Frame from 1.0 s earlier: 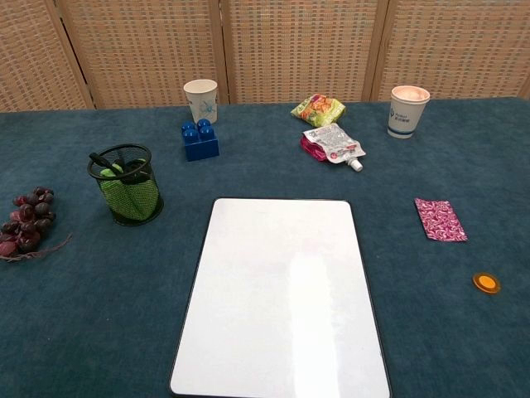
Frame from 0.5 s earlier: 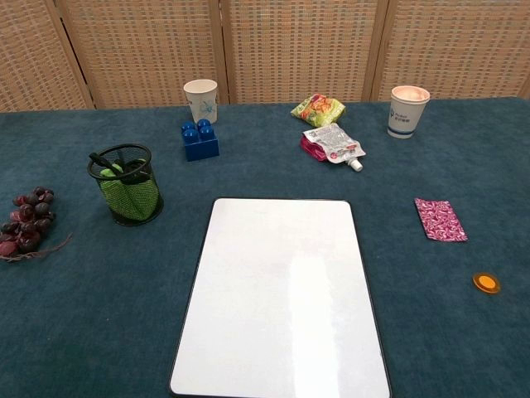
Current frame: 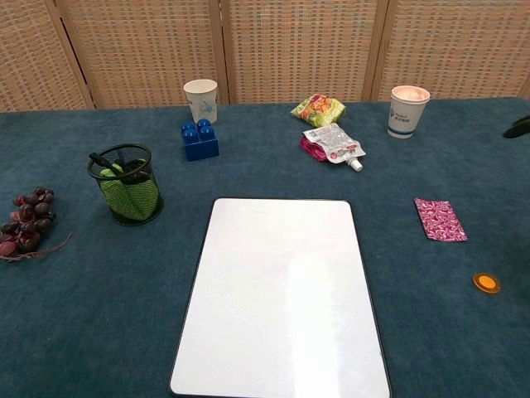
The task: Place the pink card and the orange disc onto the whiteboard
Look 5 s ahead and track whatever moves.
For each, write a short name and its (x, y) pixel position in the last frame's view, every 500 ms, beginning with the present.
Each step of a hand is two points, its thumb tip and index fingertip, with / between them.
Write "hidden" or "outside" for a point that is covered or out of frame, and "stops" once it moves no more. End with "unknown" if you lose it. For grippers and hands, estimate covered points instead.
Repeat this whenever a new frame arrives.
pink patterned card: (441, 220) (441, 220) (441, 220) (441, 220) (441, 221) (439, 221) (429, 219) (389, 211) (315, 239) (276, 243) (277, 244)
silver and black robot hand: (528, 216)/(503, 135) (460, 235)/(425, 158) (457, 238)/(428, 181) (467, 244)/(437, 192) (458, 247)/(436, 199) (456, 245)/(436, 201) (448, 240)/(430, 199) (412, 232)/(392, 192) (330, 253)/(325, 221) (324, 263)/(291, 183) (403, 256)/(365, 199)

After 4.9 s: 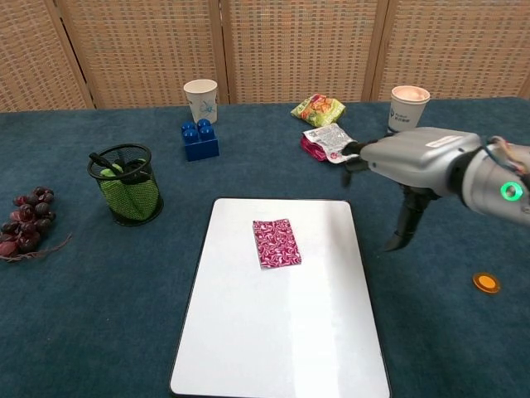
orange disc: (486, 283) (486, 283) (486, 283) (486, 283) (485, 283) (485, 283) (416, 246) (326, 221) (295, 222) (295, 245) (296, 251)
silver and black robot hand: (386, 249)/(346, 186) (470, 287)/(439, 250) (490, 298)/(456, 261) (494, 293)/(471, 266) (493, 295)/(474, 272) (489, 295)/(473, 273) (419, 258)/(406, 237) (327, 235)/(320, 214) (294, 235)/(291, 215) (295, 247)/(278, 201) (326, 223)/(302, 162)

